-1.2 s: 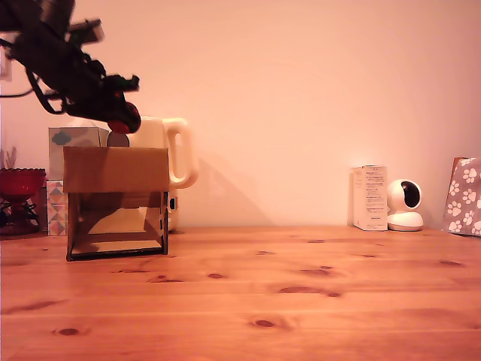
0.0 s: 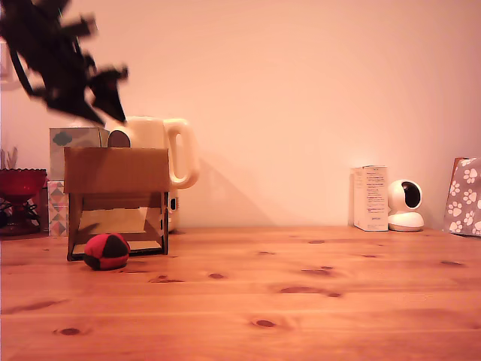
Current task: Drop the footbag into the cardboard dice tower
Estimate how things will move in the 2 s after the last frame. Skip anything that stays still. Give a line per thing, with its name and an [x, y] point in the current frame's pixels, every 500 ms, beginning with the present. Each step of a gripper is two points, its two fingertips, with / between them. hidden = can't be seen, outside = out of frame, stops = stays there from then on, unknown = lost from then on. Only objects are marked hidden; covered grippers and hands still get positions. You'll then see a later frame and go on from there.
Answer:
gripper: [109, 124]/[126, 122] [120, 104]/[120, 104] [121, 121]/[121, 121] [92, 114]/[92, 114] [27, 128]/[28, 128]

